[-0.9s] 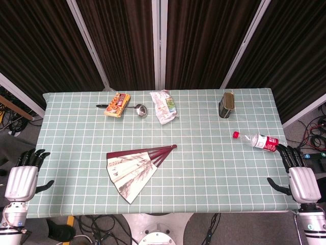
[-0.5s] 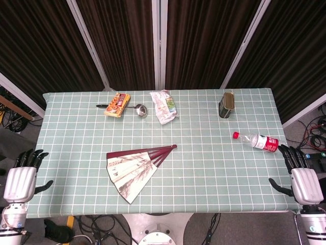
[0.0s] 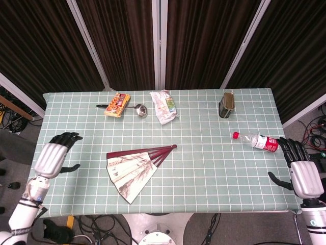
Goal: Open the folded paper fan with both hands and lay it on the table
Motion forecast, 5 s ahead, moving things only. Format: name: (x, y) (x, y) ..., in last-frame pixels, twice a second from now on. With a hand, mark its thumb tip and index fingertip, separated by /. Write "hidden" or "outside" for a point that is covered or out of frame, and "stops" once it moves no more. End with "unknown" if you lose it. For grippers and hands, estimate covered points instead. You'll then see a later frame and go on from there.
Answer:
paper folding fan with dark red ribs: (135, 169) (135, 169) (135, 169) (135, 169) (135, 169) (134, 170) (128, 166) (131, 152) (139, 155) (144, 153) (149, 142)
left robot hand: (79, 165)/(83, 138) (123, 156)/(131, 137) (138, 158)/(145, 142) (140, 157)/(146, 145) (141, 157)/(146, 147) (139, 156)/(142, 149) (132, 152)/(131, 146) (137, 149)/(132, 144) (144, 149)/(139, 144) (145, 148)/(139, 142) (131, 142)/(128, 136)
right robot hand: (268, 173)/(277, 139) (270, 170)/(278, 137) (272, 171)/(280, 138) (274, 171)/(284, 138) (277, 171)/(287, 138) (279, 170)/(291, 137) (265, 173)/(274, 139) (211, 173)/(205, 150) (189, 163)/(182, 142) (175, 151)/(169, 136) (190, 134)/(185, 124)

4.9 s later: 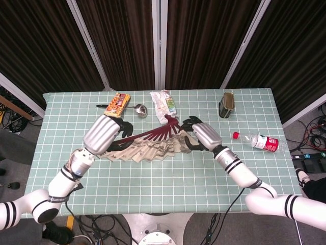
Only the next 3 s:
paper folding fan with dark red ribs: (147, 144) (156, 134) (164, 130) (171, 138) (169, 146) (167, 153) (167, 153)
left robot hand: (132, 141)/(128, 136) (126, 143)/(127, 136) (125, 143)/(132, 136) (134, 152)/(142, 145) (126, 162)/(141, 143) (111, 167)/(127, 138) (76, 155)/(73, 122)
right robot hand: (185, 137)/(181, 127) (207, 121)/(204, 113) (212, 121)/(209, 115) (213, 131)/(210, 124) (219, 147)/(214, 129) (230, 160)/(226, 133) (258, 158)/(260, 132)

